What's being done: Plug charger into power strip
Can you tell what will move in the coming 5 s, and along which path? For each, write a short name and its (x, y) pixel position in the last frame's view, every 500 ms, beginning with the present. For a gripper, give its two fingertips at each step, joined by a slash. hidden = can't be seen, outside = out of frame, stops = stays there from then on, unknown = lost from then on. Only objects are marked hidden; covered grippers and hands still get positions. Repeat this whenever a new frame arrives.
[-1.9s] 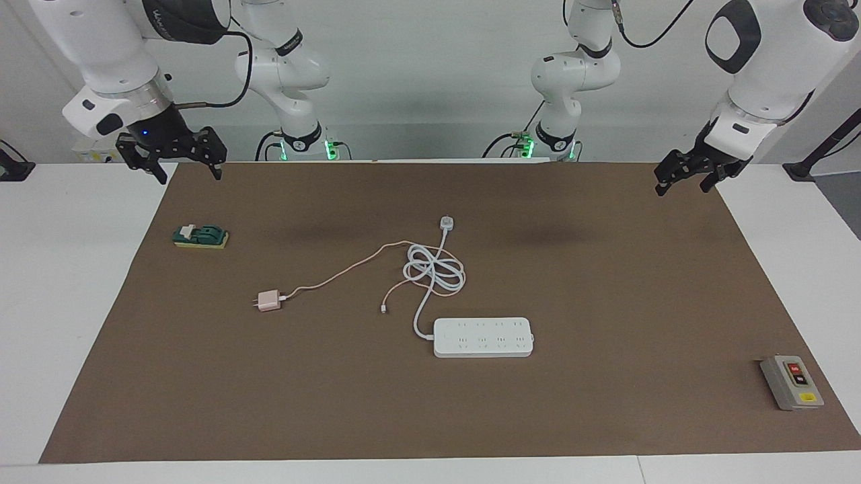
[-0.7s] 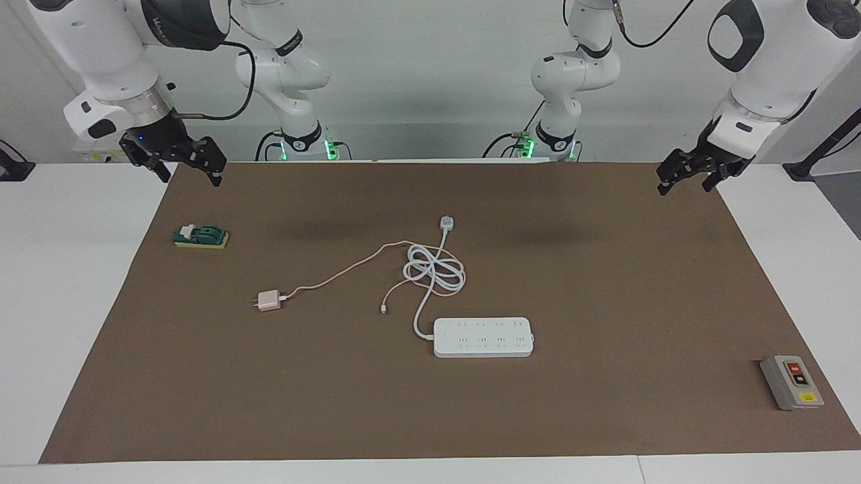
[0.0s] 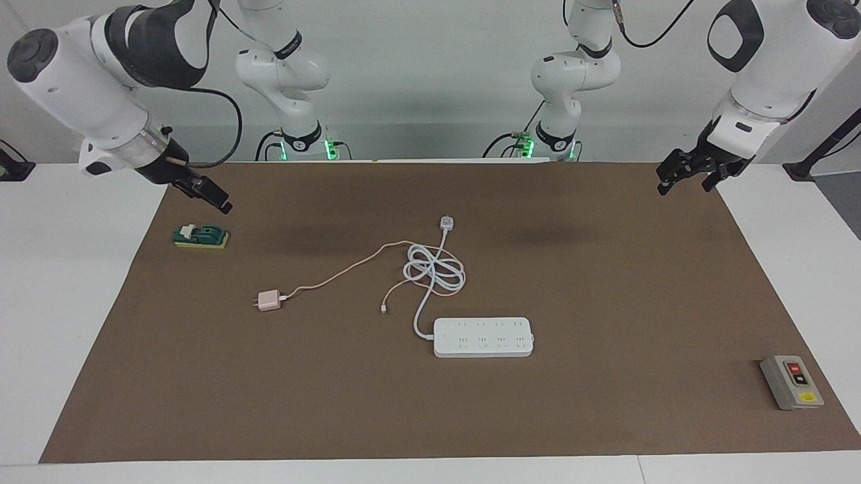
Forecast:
pink charger: (269, 301) (269, 301) (269, 301) (269, 301) (269, 301) (272, 302) (296, 294) (340, 281) (404, 269) (481, 257) (505, 252)
robot's left gripper: (662, 194)/(704, 190) (666, 197)/(708, 193) (654, 201)/(697, 199) (653, 203)/(691, 199) (626, 208)/(661, 212) (598, 218)/(624, 224) (592, 226)/(605, 235) (587, 232)/(589, 245) (571, 248)/(566, 259) (562, 244)/(554, 253) (548, 233)/(539, 248)
robot's right gripper: (225, 221)/(242, 246) (243, 250)/(250, 282) (258, 272)/(262, 304) (263, 282)/(266, 314) (266, 291)/(268, 317) (268, 297)/(269, 313) (291, 289)/(292, 308) (352, 269)/(353, 289) (426, 262)/(427, 282) (481, 250)/(484, 269) (503, 243)/(508, 261)

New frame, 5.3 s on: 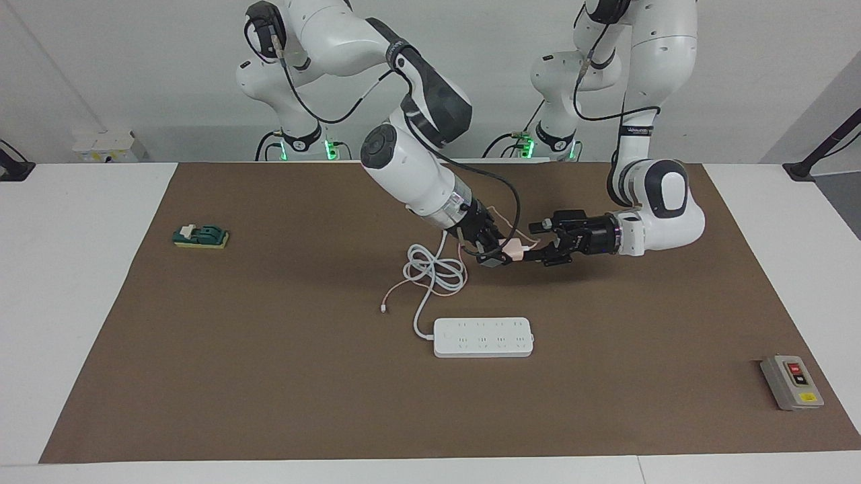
pink charger: (513, 250) (513, 250) (513, 250) (511, 250) (511, 250) (511, 250) (511, 250) (511, 249) (512, 249) (516, 248) (542, 245)
robot's left gripper: (534, 231)/(528, 256) (528, 224)/(522, 253) (530, 227)/(522, 253) (531, 235)/(522, 258) (525, 243)/(516, 265) (521, 244)/(513, 266) (520, 244)/(512, 265) (514, 247)/(509, 262) (512, 251)/(509, 258) (515, 249)/(512, 256) (540, 247)/(539, 254)
robot's right gripper: (503, 244)/(508, 261) (503, 244)/(507, 261) (503, 244)/(507, 262) (501, 245)/(506, 263) (501, 245)/(506, 263) (503, 244)/(507, 262) (503, 244)/(507, 262) (503, 244)/(507, 262) (503, 244)/(507, 261) (497, 234)/(504, 270) (442, 259)/(439, 300)

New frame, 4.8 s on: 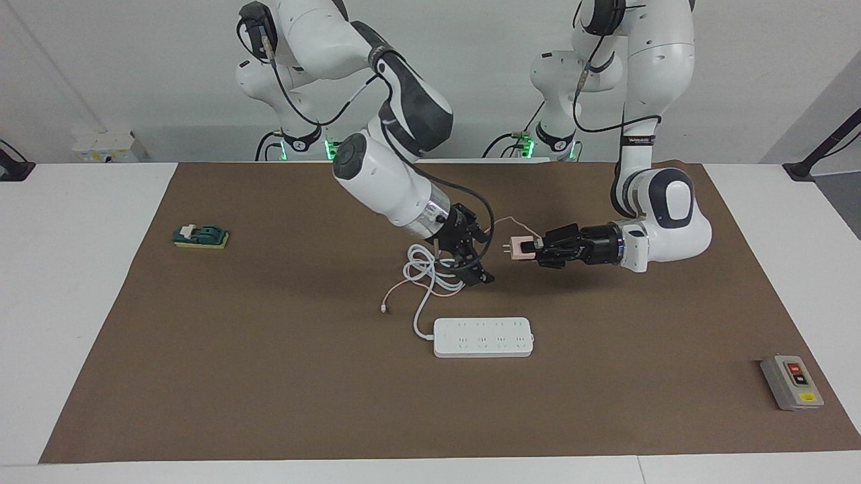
pink charger: (522, 247) (562, 242) (590, 238) (602, 237) (627, 243) (629, 241) (634, 239) (650, 247) (615, 274) (575, 293) (532, 292)
robot's left gripper: (523, 249)/(521, 256) (560, 244)/(561, 250) (595, 239)/(602, 241) (601, 240)/(612, 240) (627, 246)/(638, 245) (631, 246)/(641, 241) (636, 246)/(644, 240) (660, 257)/(663, 247) (626, 283)/(624, 271) (578, 303)/(575, 291) (547, 300)/(545, 288)
robot's right gripper: (484, 243)/(488, 280) (393, 265)/(382, 309) (339, 276)/(329, 316) (285, 273)/(303, 299) (217, 249)/(264, 254) (178, 188)/(231, 184) (176, 161)/(227, 157) (175, 169)/(227, 166) (179, 172)/(231, 170) stops

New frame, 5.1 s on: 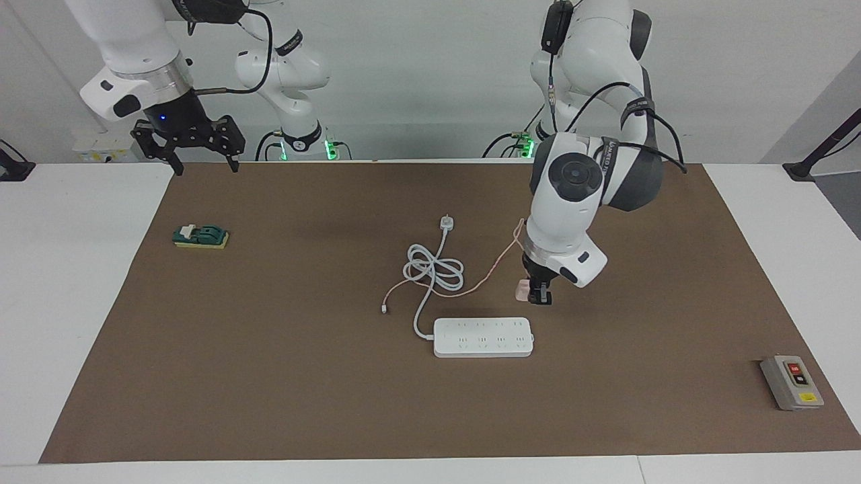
pink charger: (525, 290) (511, 284) (510, 293) (521, 299) (538, 310) (534, 316) (530, 320) (522, 315) stops
robot's left gripper: (537, 299)/(535, 287) (520, 289)/(520, 277) (518, 302)/(518, 290) (548, 314)/(547, 303) (548, 317)/(547, 306) (542, 325)/(540, 313) (538, 327)/(536, 316) (530, 322)/(528, 311) stops

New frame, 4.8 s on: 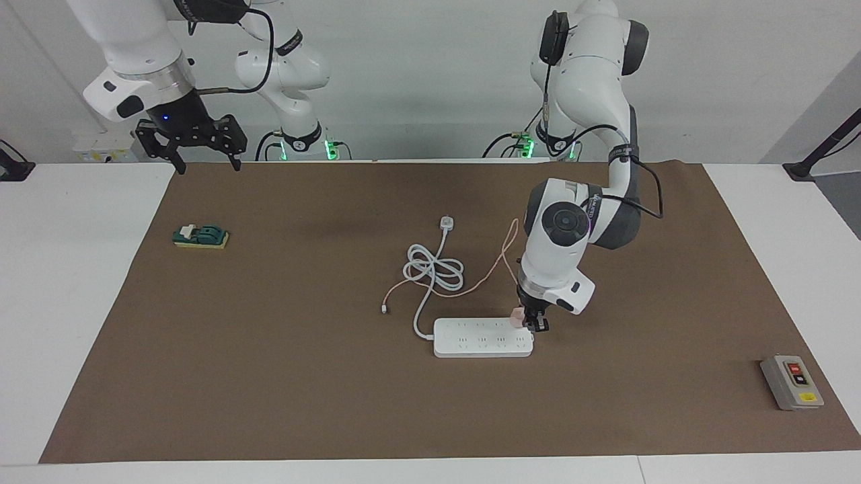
robot's left gripper: (528, 324)/(524, 312) (527, 325)/(524, 314) (527, 326)/(523, 315) (527, 326)/(523, 315) (526, 327)/(523, 315) (526, 327)/(523, 316) (531, 340)/(522, 306) (553, 305)/(547, 268) (617, 261)/(626, 227) (676, 223)/(703, 199) (686, 206)/(723, 193)

